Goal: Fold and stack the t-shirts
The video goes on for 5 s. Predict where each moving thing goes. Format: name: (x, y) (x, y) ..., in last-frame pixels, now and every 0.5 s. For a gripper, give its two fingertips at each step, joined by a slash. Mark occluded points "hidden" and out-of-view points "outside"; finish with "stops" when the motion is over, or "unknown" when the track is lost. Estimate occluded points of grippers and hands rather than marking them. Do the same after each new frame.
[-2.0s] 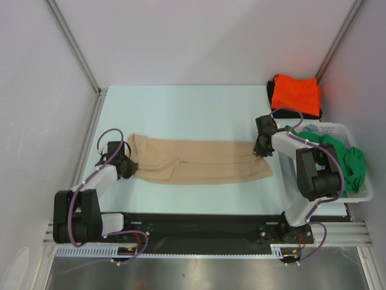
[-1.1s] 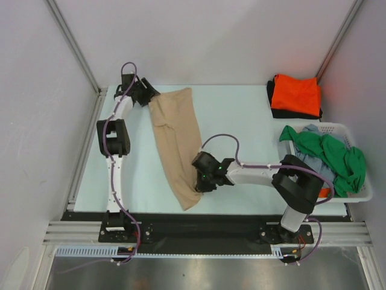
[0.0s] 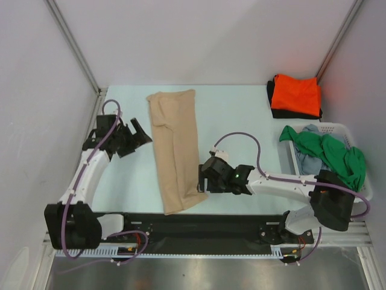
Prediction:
tan t-shirt: (176, 149) (176, 149) (176, 149) (176, 150) (176, 150) (176, 150) (177, 150) (177, 146) (176, 136) (176, 132) (176, 132)
robot's left gripper: (135, 149)/(150, 140) (133, 163)/(150, 155) (134, 164)/(151, 157) (145, 184)/(163, 177) (150, 203)/(163, 197) (158, 208)/(166, 204) (165, 208)/(165, 208) (164, 195)/(164, 195) (155, 161)/(155, 161) (157, 143)/(157, 143) (153, 138)/(158, 135)
robot's right gripper: (198, 188)/(215, 188) (189, 199)/(200, 197) (187, 215)/(202, 212) (202, 202)/(218, 202) (198, 204)/(205, 204) (200, 205)/(203, 205) (204, 207)/(204, 207) (205, 195)/(205, 195) (197, 147)/(197, 147) (197, 135)/(197, 135) (191, 126)/(201, 127)

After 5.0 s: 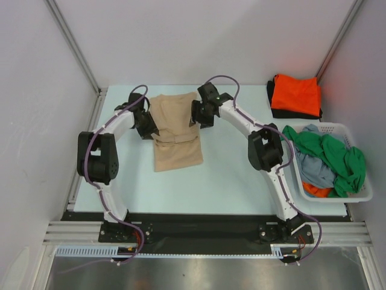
tan t-shirt: (176, 132) (176, 132) (176, 132) (176, 132) (176, 132) (176, 132) (177, 132) (178, 132) (178, 132) (178, 134) (181, 144)
robot's left gripper: (153, 138)/(158, 135) (134, 140)/(147, 134) (123, 159)/(140, 153) (124, 159)/(141, 153) (133, 161)/(149, 156) (144, 172)/(158, 164) (145, 176)/(158, 167) (158, 169)/(166, 163) (159, 171)/(163, 168) (164, 171)/(164, 171) (168, 178)/(168, 178)
robot's right gripper: (191, 126)/(201, 127) (187, 136)/(198, 137) (172, 155)/(183, 152) (183, 120)/(194, 120) (195, 122)/(206, 124) (197, 161)/(205, 164) (202, 162)/(202, 163) (204, 162)/(204, 162) (205, 161)/(205, 161) (205, 161)/(205, 161) (210, 173)/(210, 173)

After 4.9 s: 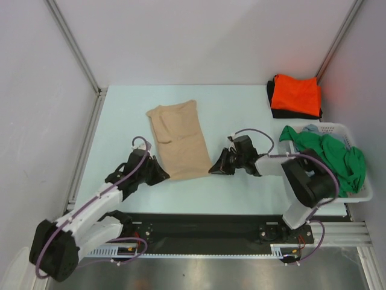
tan t-shirt: (180, 141) (187, 164) (187, 153) stops
robot's left gripper: (168, 176)/(168, 176) (163, 194)/(163, 194) (160, 167)/(160, 167) (158, 147)/(158, 147) (160, 140)/(160, 140) (143, 131)/(157, 123) (167, 161)/(181, 157) (158, 170)/(172, 167) (139, 155)/(157, 152) (137, 162)/(155, 160) (138, 161)/(155, 159)
robot's right gripper: (209, 171)/(209, 171) (216, 196)/(216, 196) (218, 157)/(218, 157) (213, 139)/(213, 139) (209, 131)/(209, 131) (208, 120)/(222, 122) (203, 158)/(212, 159) (194, 179)/(203, 180) (204, 158)/(221, 159) (203, 134)/(217, 137) (200, 130)/(210, 132)

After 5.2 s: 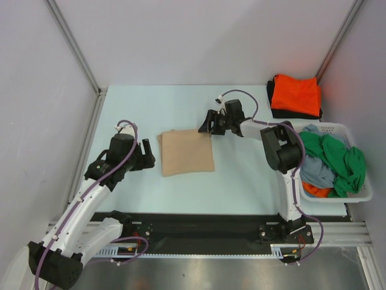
tan t-shirt: (187, 152) (186, 153) (217, 139) (256, 119) (275, 98) (286, 87) (290, 81) (292, 81) (292, 87) (292, 88) (292, 91)
robot's right gripper: (199, 132)/(208, 133) (200, 141)/(200, 141) (232, 121)/(232, 121) (270, 100)/(270, 100) (286, 74)/(286, 74) (293, 70)/(293, 70) (302, 63)/(302, 63) (306, 63)/(306, 63) (309, 77)/(328, 77) (304, 52)/(323, 59) (275, 83)/(291, 86)

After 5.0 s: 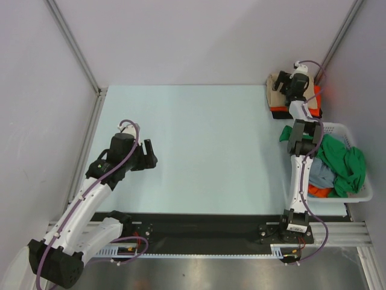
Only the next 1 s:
robot's right gripper: (276, 83)/(291, 86) (279, 63)/(298, 66) (254, 87)/(272, 95)

